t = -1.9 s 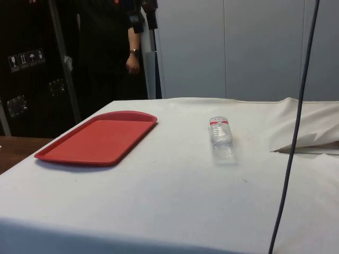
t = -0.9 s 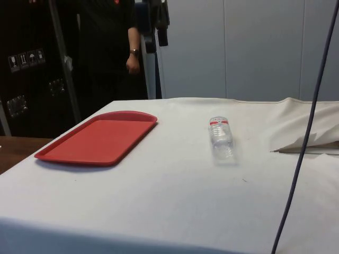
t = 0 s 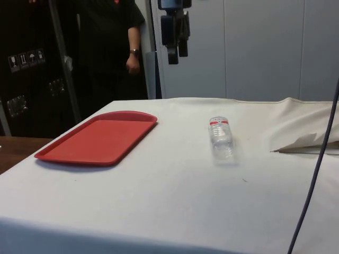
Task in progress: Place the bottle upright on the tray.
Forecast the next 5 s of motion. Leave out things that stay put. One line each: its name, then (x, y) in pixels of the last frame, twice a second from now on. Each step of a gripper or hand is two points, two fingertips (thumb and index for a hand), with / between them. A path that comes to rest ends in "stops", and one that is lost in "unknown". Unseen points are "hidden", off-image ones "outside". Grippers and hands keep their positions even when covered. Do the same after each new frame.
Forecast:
black two-finger gripper: (173, 63)/(183, 56) (184, 66)/(193, 59) (191, 69)/(199, 62) (196, 74)/(205, 67) (201, 80)/(211, 72) (202, 87)/(215, 79) (201, 95)/(216, 86) (200, 101)/(218, 92) (199, 106)/(220, 97) (197, 107)/(221, 98) (197, 109)/(223, 100)

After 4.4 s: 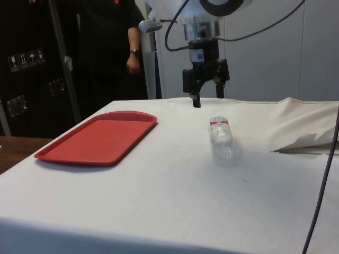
black two-finger gripper: (197, 107)/(220, 98) (197, 109)/(222, 100) (197, 111)/(225, 102) (198, 114)/(227, 105) (198, 114)/(228, 106) (198, 112)/(229, 105) (200, 110)/(230, 104) (200, 110)/(231, 104) (199, 112)/(230, 107) (198, 114)/(230, 110) (200, 112)/(232, 110)

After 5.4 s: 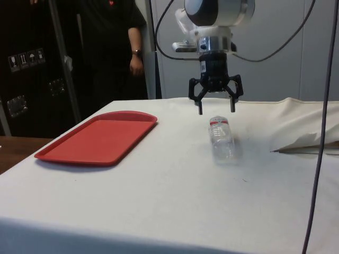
black two-finger gripper: (201, 114)/(233, 112) (199, 115)/(231, 113) (199, 116)/(231, 114) (200, 118)/(232, 116) (201, 121)/(234, 119) (203, 124)/(236, 122) (204, 127)/(237, 125) (205, 130)/(237, 129) (205, 133)/(237, 131) (208, 136)/(235, 134) (213, 133)/(230, 131)
human hand on the left: (40, 2)/(32, 4) (40, 2)/(32, 4) (40, 2)/(32, 4) (40, 2)/(32, 4) (40, 2)/(32, 4) (40, 2)/(32, 4) (40, 2)/(32, 4) (40, 2)/(32, 4) (40, 2)/(32, 4) outside (62, 87)/(59, 94)
human hand on the right: (131, 70)/(134, 75) (131, 70)/(134, 75) (131, 71)/(134, 75) (131, 71)/(134, 76) (131, 71)/(134, 75) (131, 70)/(134, 75) (131, 70)/(134, 75) (131, 70)/(134, 75) (131, 70)/(134, 75) (124, 67)/(127, 72) (121, 72)/(126, 78)

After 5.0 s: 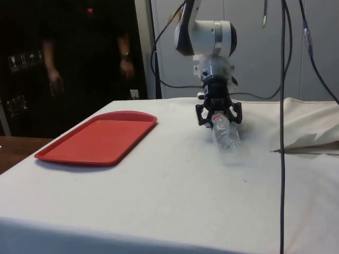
clear plastic water bottle: (225, 133) (221, 128) (213, 119) (202, 113) (191, 106) (177, 99) (165, 91) (153, 84) (141, 78) (131, 73) (120, 71)
black two-finger gripper: (213, 133)/(230, 131) (211, 128)/(227, 126) (203, 119)/(219, 117) (194, 110)/(210, 110) (183, 102)/(199, 103) (171, 93)/(187, 95) (159, 85)/(175, 88) (149, 78)/(165, 81) (139, 71)/(156, 75) (130, 66)/(147, 70) (120, 63)/(137, 68)
human hand on the left: (62, 87)/(59, 94) (64, 95)/(62, 102) (71, 91)/(69, 98) (78, 85)/(76, 91) (84, 80)/(81, 86) (86, 81)/(84, 87) (85, 83)/(83, 89) stops
human hand on the right: (121, 72)/(126, 78) (112, 61)/(118, 66) (125, 64)/(130, 69) (129, 67)/(134, 72) (134, 69)/(138, 74) (140, 70)/(143, 75) stops

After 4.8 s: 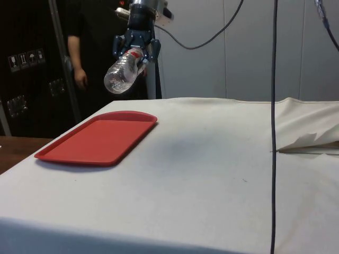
clear plastic water bottle: (123, 71) (115, 71) (109, 72) stops
black two-finger gripper: (123, 63)/(140, 68) (114, 61)/(131, 67) (108, 61)/(125, 66) (103, 61)/(121, 65) (101, 61)/(118, 65) (100, 60)/(116, 64) stops

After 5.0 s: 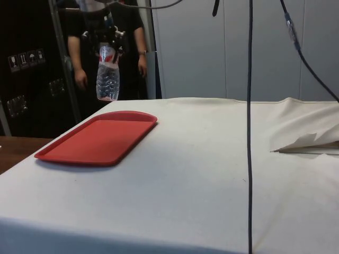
clear plastic water bottle: (108, 72) (107, 75) (108, 78) (106, 83) (105, 87) (105, 94) (105, 99) (106, 103) (105, 104) (107, 107) (108, 111)
black two-finger gripper: (100, 59)/(114, 63) (100, 62)/(113, 66) (100, 66)/(112, 69) (100, 70)/(111, 73) (99, 75)/(109, 77) (100, 81)/(109, 84) (101, 86)/(109, 89) (101, 90)/(108, 93) (101, 91)/(108, 94) (102, 94)/(110, 97) (103, 97)/(110, 101)

